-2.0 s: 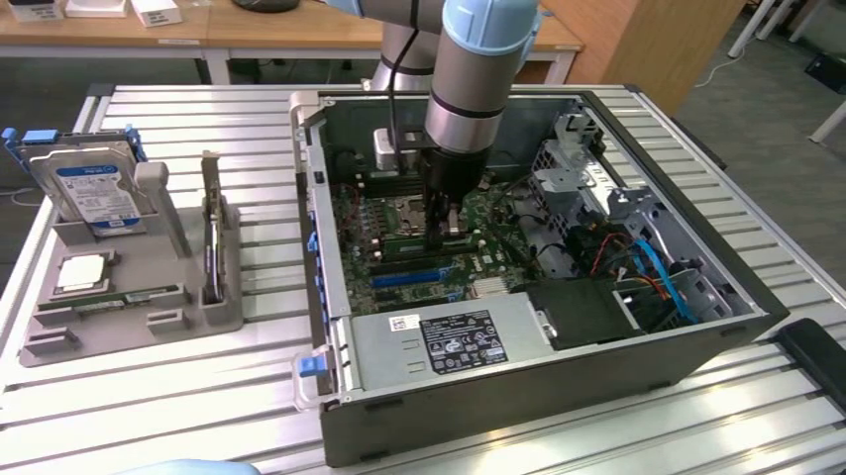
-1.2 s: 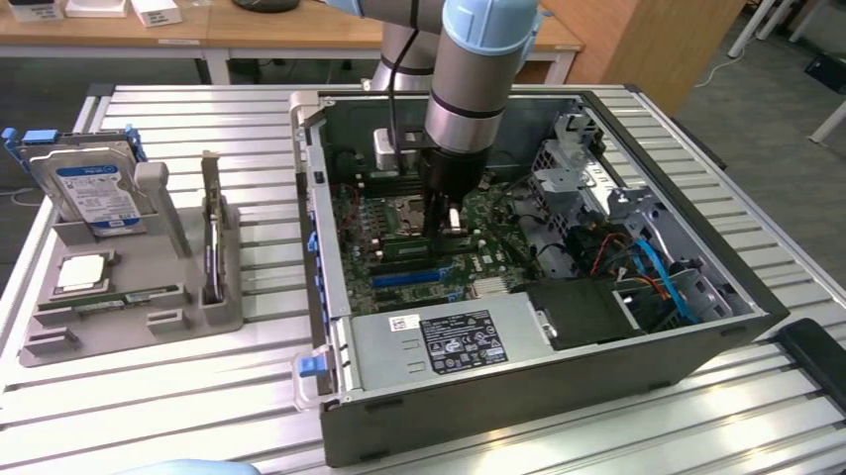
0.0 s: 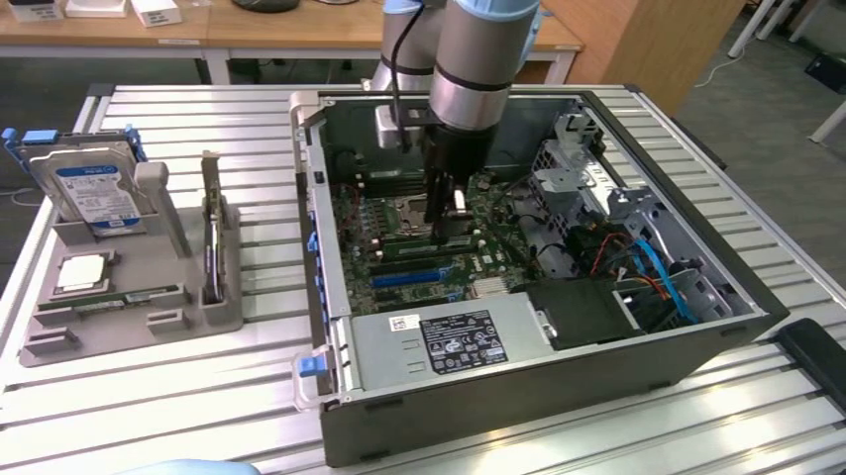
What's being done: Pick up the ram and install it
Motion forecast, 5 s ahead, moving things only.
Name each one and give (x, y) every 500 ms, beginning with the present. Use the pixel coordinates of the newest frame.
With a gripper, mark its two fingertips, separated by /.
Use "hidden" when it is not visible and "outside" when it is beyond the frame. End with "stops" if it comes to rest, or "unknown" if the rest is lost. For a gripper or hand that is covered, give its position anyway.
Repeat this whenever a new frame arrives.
gripper: (431, 223)/(436, 242) (433, 215)/(438, 234) (436, 205)/(441, 225) (437, 200)/(442, 219) (437, 199)/(442, 219) (437, 199)/(442, 219) stops

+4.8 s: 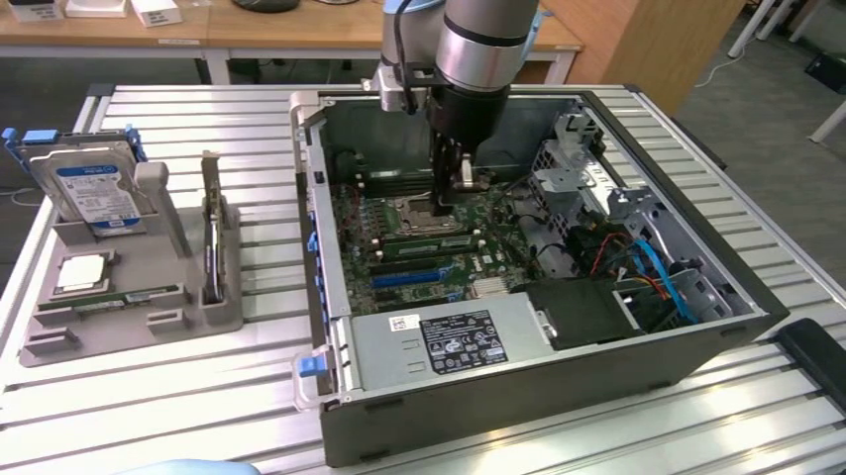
gripper: (437, 202)/(440, 215) (438, 207)/(439, 209) (442, 208)/(442, 208) (457, 206)/(457, 206) (474, 205)/(474, 205) (480, 205)/(480, 205) (480, 209)/(480, 209) (478, 214)/(478, 214) (476, 219)/(476, 219) (475, 224)/(475, 224) (474, 227)/(474, 227)

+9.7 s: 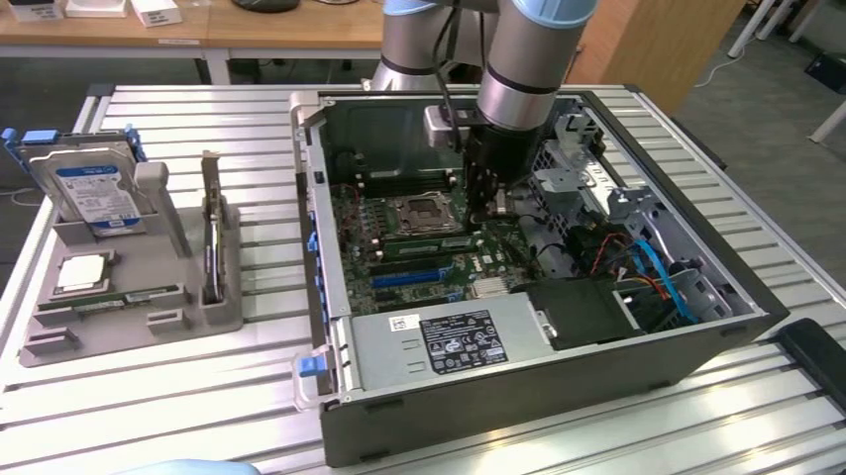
gripper: (471, 228)/(471, 228) (463, 227)/(463, 227) (452, 226)/(452, 226) (442, 226)/(442, 226) (429, 227)/(429, 227) (417, 227)/(417, 228) (412, 228)/(412, 228) (409, 232)/(409, 232) (407, 234)/(407, 234) stops

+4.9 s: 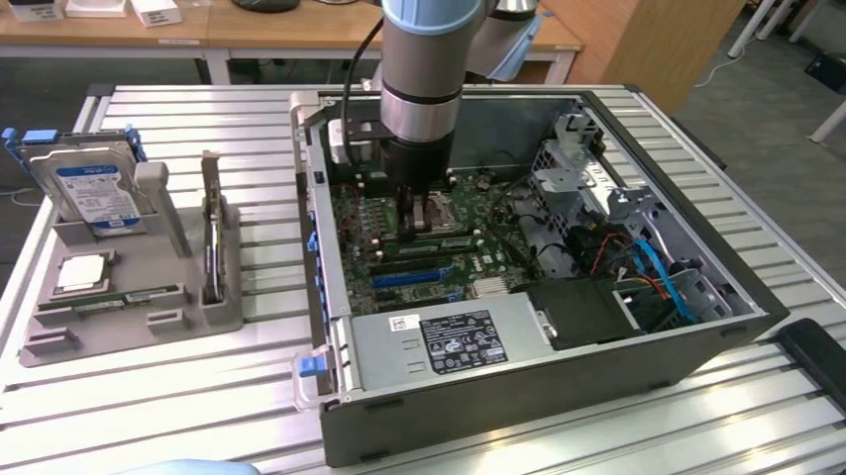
gripper: (405, 239)/(405, 239) (404, 241)/(404, 241) (403, 243)/(403, 243) (404, 241)/(404, 241) (404, 237)/(404, 237) (406, 234)/(406, 234) (411, 228)/(411, 228) (417, 221)/(417, 221) (423, 214)/(423, 214) (428, 207)/(428, 207) (431, 200)/(431, 200)

